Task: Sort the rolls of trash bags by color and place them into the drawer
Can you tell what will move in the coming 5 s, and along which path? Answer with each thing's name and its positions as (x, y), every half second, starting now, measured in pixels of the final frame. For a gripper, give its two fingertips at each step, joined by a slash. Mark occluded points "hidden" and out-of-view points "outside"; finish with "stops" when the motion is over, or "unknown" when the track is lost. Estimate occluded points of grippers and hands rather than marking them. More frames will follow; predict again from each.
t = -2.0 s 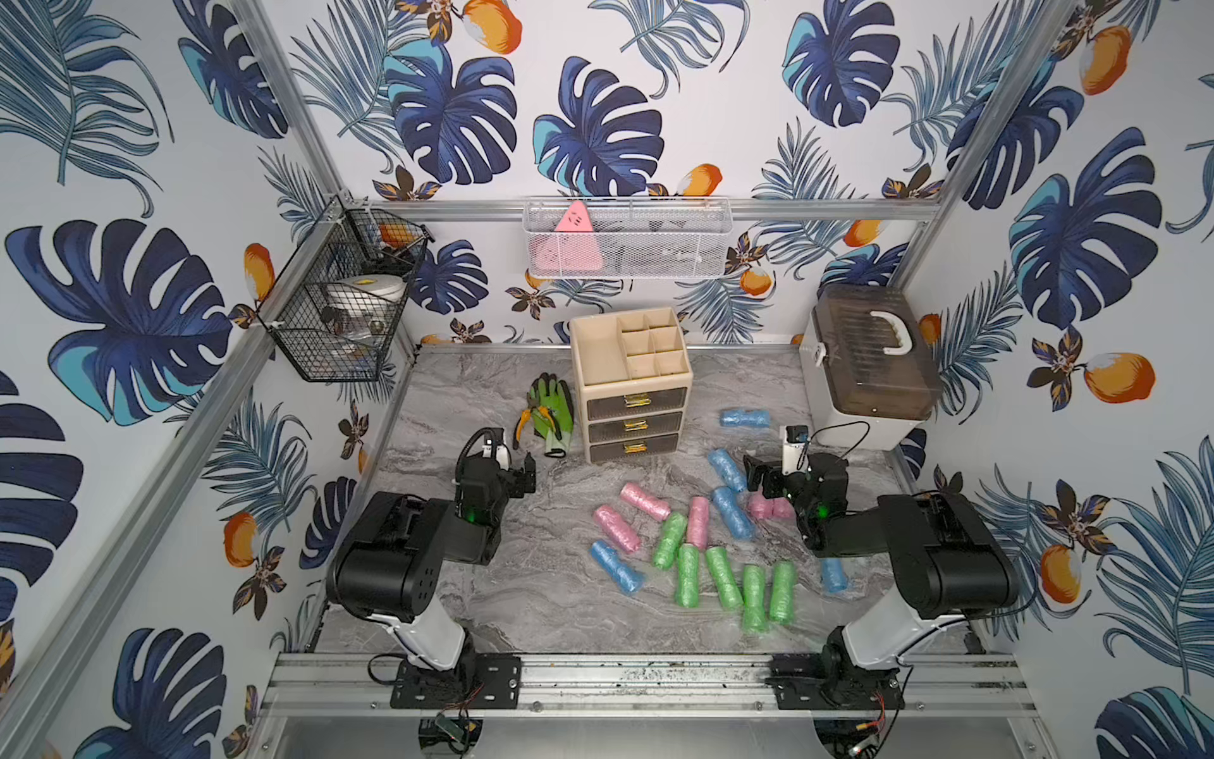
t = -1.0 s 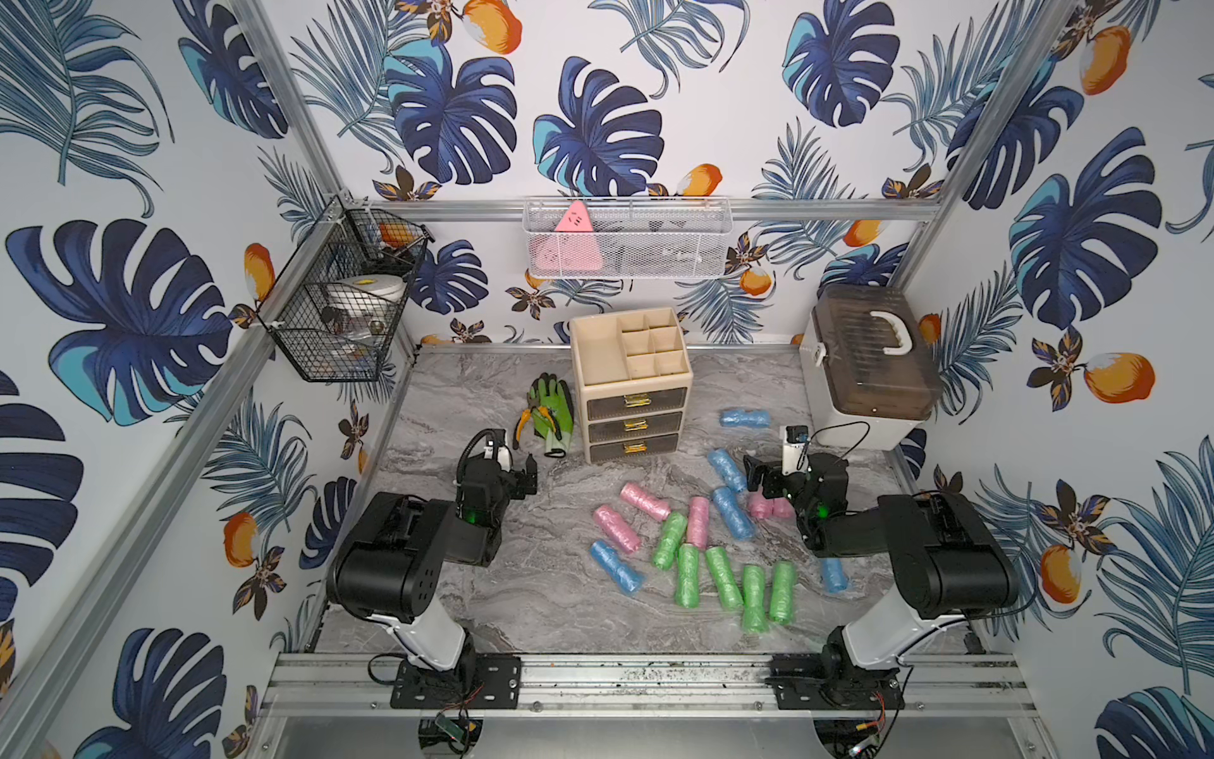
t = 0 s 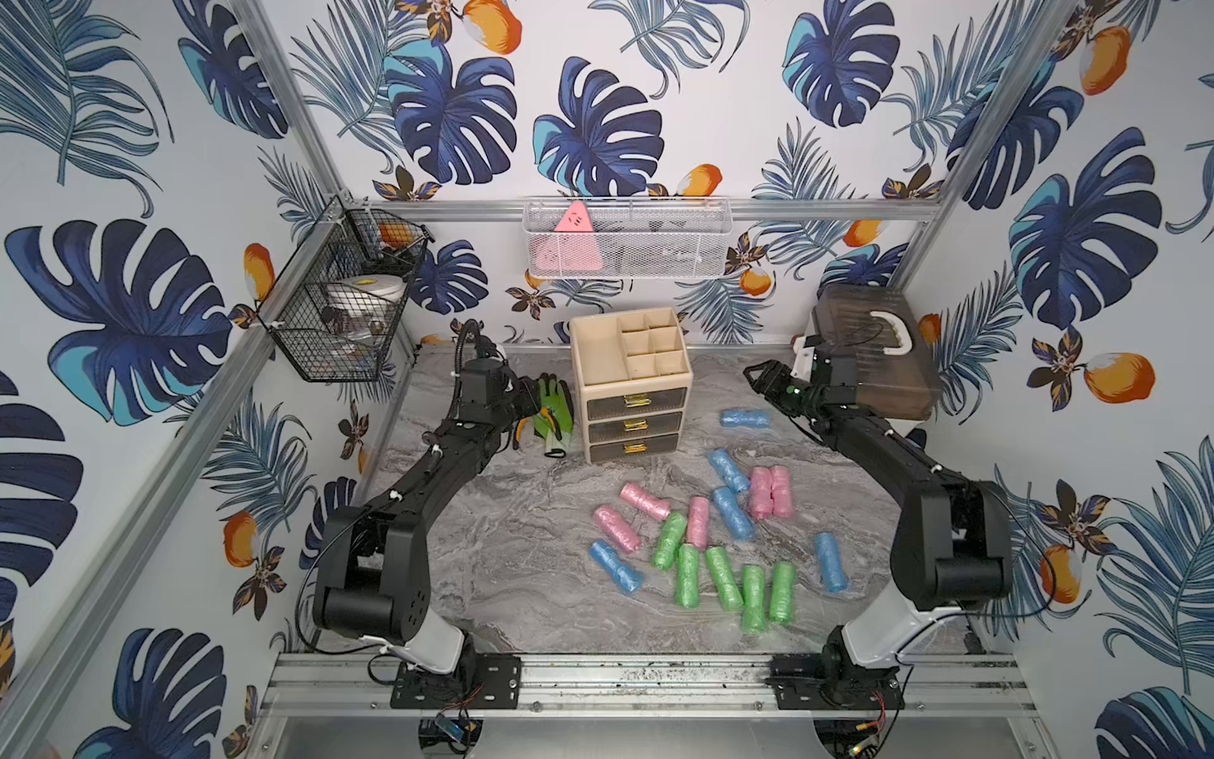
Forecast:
beige drawer organizer: (632, 385) (631, 389) (630, 399) (619, 411) (607, 423) stops
translucent gray drawer with gold handle: (635, 393) (638, 396) (646, 403) (635, 419) (622, 436) stops
robot's left gripper: (521, 391)/(538, 385) (566, 417)/(573, 411) (576, 426)/(584, 421) (555, 446)/(567, 439) (537, 468)/(553, 458) (511, 463)/(536, 448) (512, 434)/(543, 423) (520, 423)/(551, 412) (528, 417)/(557, 406) stops
robot's right gripper: (746, 371)/(762, 384) (686, 370)/(693, 388) (645, 367)/(652, 385) (635, 395)/(644, 412) (642, 391)/(655, 408) (694, 398)/(710, 417) (693, 438)/(703, 450) (636, 451)/(644, 461) (625, 441)/(633, 451) (630, 436)/(636, 445) (633, 429)/(637, 436)

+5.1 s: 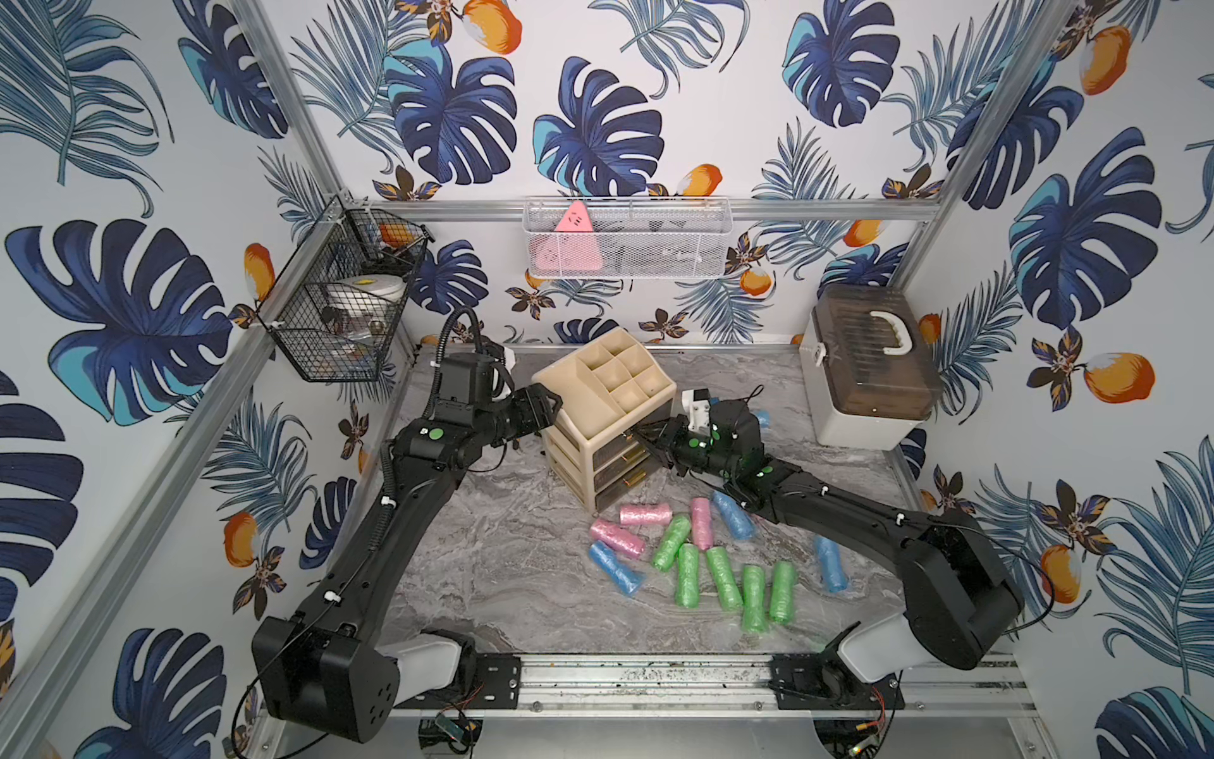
translucent gray drawer with gold handle: (618, 429) (623, 434) (617, 430) (609, 428) (607, 429) (607, 429) (612, 430) (628, 436) (643, 443) (651, 445) (656, 447)
robot's left gripper: (532, 411)/(560, 401) (534, 410)/(560, 400) (521, 406)/(551, 395) (551, 373)/(579, 367) (571, 381)/(600, 377) (564, 382)/(594, 379) stops
robot's right gripper: (634, 429)/(637, 435) (639, 435)/(640, 439) (639, 432)/(641, 436) (622, 428)/(624, 431) (624, 425)/(626, 429) (624, 425)/(626, 429) (634, 428)/(636, 432) (652, 435)/(654, 439) (676, 445)/(677, 449) (686, 449)/(688, 453) (694, 452)/(695, 455)

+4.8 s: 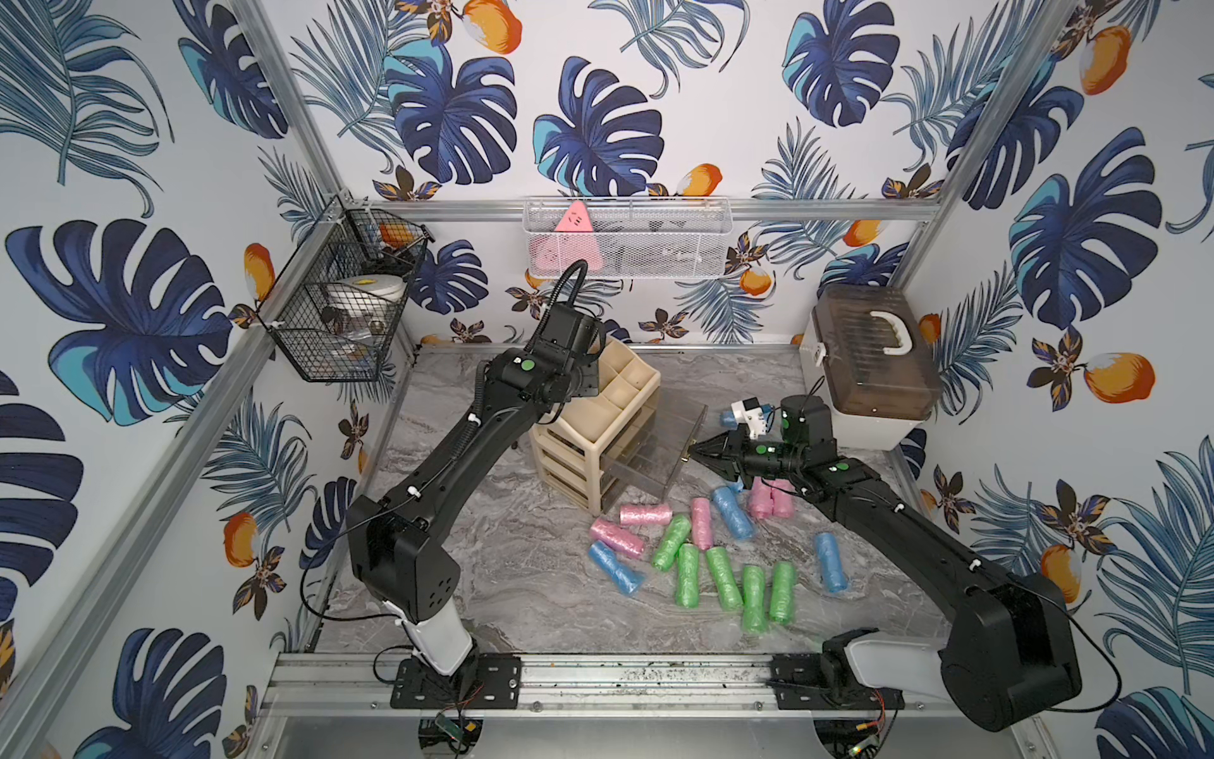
pink trash bag roll: (782, 491) (782, 491) (782, 491) (782, 491) (782, 491) (782, 488) (764, 459) (696, 422) (655, 438) (644, 465) (641, 472)
robot's left gripper: (560, 373)/(589, 372) (562, 373)/(592, 372) (562, 368)/(595, 367) (560, 389)/(596, 388) (542, 419)/(578, 417) stops
robot's right gripper: (690, 449)/(692, 453) (697, 453)/(699, 459) (709, 442)/(721, 458) (761, 469)/(783, 480) (774, 491)/(796, 499) (775, 496)/(791, 502) (788, 460)/(795, 463) (696, 428)/(702, 427) (657, 451)/(662, 448) (651, 465)/(671, 452) (693, 439)/(720, 431)

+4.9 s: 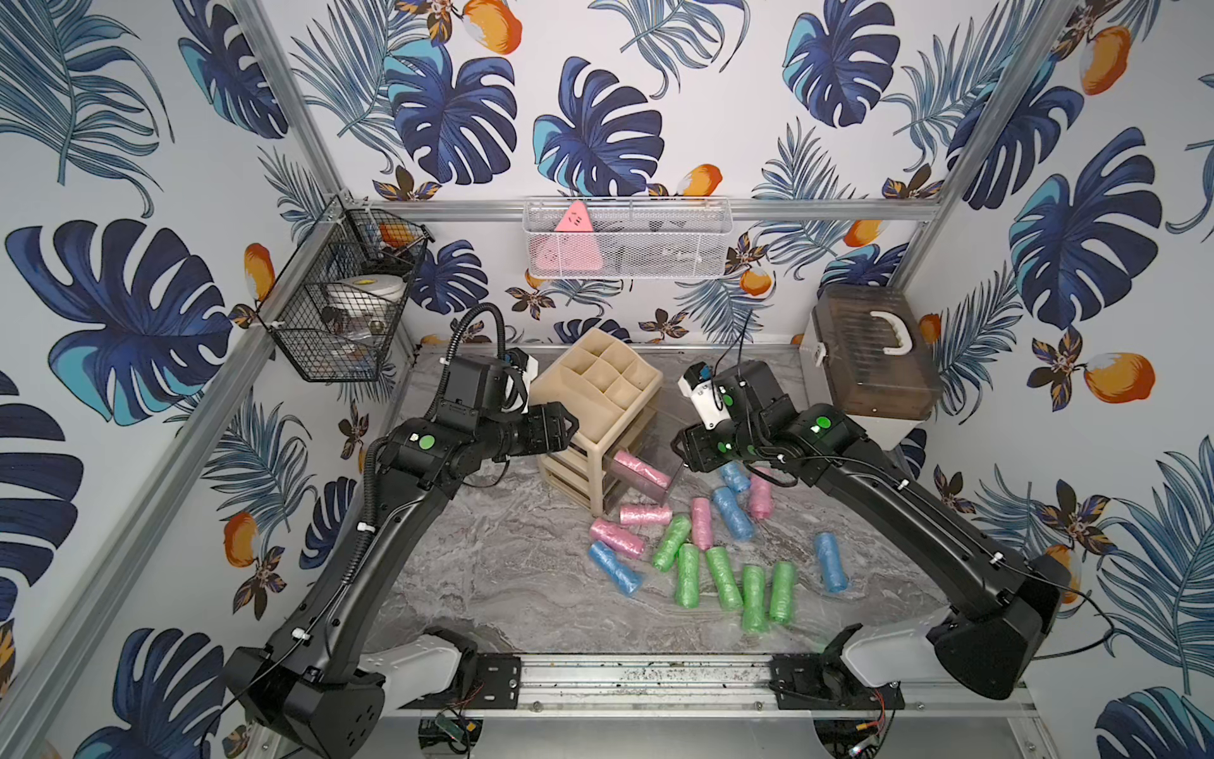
pink trash bag roll: (761, 491) (761, 491) (761, 491) (761, 491) (723, 439) (684, 411) (651, 444) stops
robot's left gripper: (544, 428)/(578, 423) (548, 424)/(581, 420) (549, 430)/(580, 426) (552, 426)/(583, 423) (564, 429)/(593, 425) (561, 428)/(591, 426) (562, 430)/(590, 429) (562, 424)/(591, 427) (555, 423)/(586, 428) (541, 442)/(571, 447) (527, 461)/(558, 465)
robot's right gripper: (674, 445)/(700, 434) (751, 454)/(779, 460) (754, 488)/(777, 495) (757, 492)/(771, 496) (766, 430)/(770, 431) (669, 414)/(672, 412) (657, 454)/(661, 450) (653, 452)/(666, 438) (687, 437)/(714, 421) (715, 496)/(735, 495) (696, 518)/(717, 519)

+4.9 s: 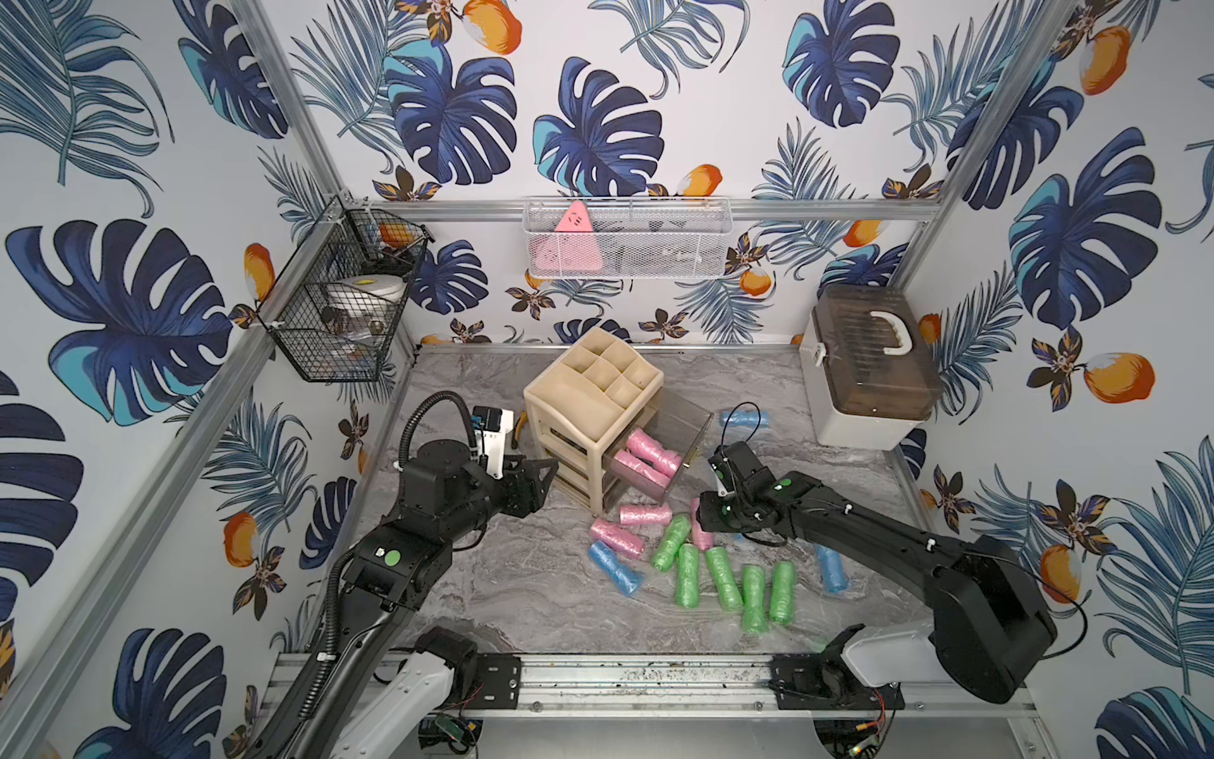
pink trash bag roll: (700, 524) (711, 486) (722, 449) (709, 425) (662, 419) (662, 423) stops
robot's left gripper: (527, 459)/(558, 464) (531, 468)/(562, 470) (552, 441)/(582, 446) (558, 436)/(587, 440) (555, 441)/(583, 444) (554, 439)/(583, 442) (547, 441)/(577, 443) (536, 474)/(565, 472) (516, 487)/(547, 483) (503, 493)/(535, 486) (502, 492)/(535, 486)
robot's right gripper: (698, 516)/(719, 517) (694, 522)/(706, 523) (725, 462)/(732, 462) (708, 414)/(715, 412) (659, 418)/(664, 414) (659, 427)/(665, 419) (661, 431)/(678, 412) (648, 433)/(662, 420) (596, 547)/(603, 533) (610, 565)/(616, 555) (612, 554)/(619, 542)

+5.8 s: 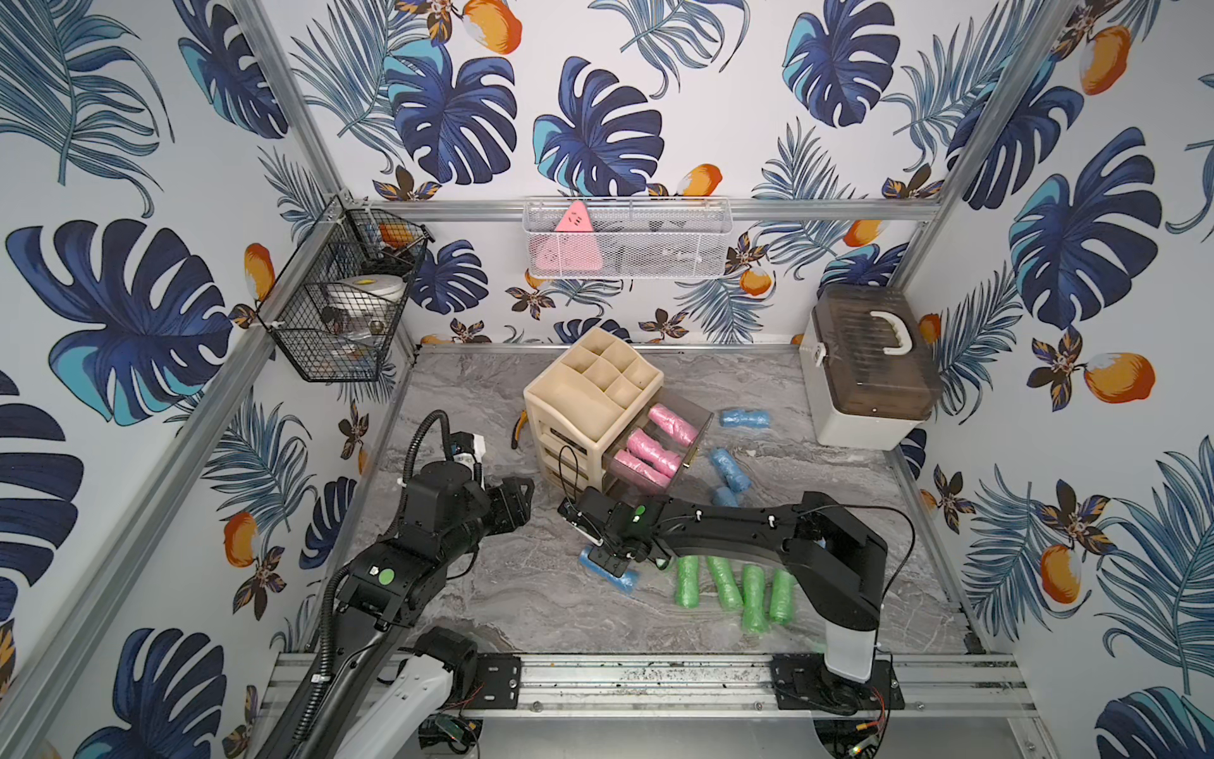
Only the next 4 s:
pink trash bag roll: hidden (598, 571) (597, 571) (595, 570) (590, 565) (586, 560) (583, 551) (586, 523) (635, 457)
blue trash bag roll: (609, 569) (594, 596) (593, 596) (590, 595) (581, 593) (572, 590) stops
robot's left gripper: (500, 490)/(533, 483) (497, 471)/(536, 464) (491, 468)/(533, 460) (481, 479)/(526, 468) (476, 480)/(523, 469) (473, 479)/(520, 467) (472, 480)/(519, 468) (478, 466)/(525, 456) (490, 442)/(543, 436)
robot's right gripper: (608, 544)/(608, 543) (594, 533)/(594, 533) (592, 568)/(599, 553) (591, 587)/(601, 568) (587, 573)/(598, 554) (580, 571)/(592, 552) (582, 563)/(585, 559) (579, 530)/(582, 524) (631, 458)/(636, 453)

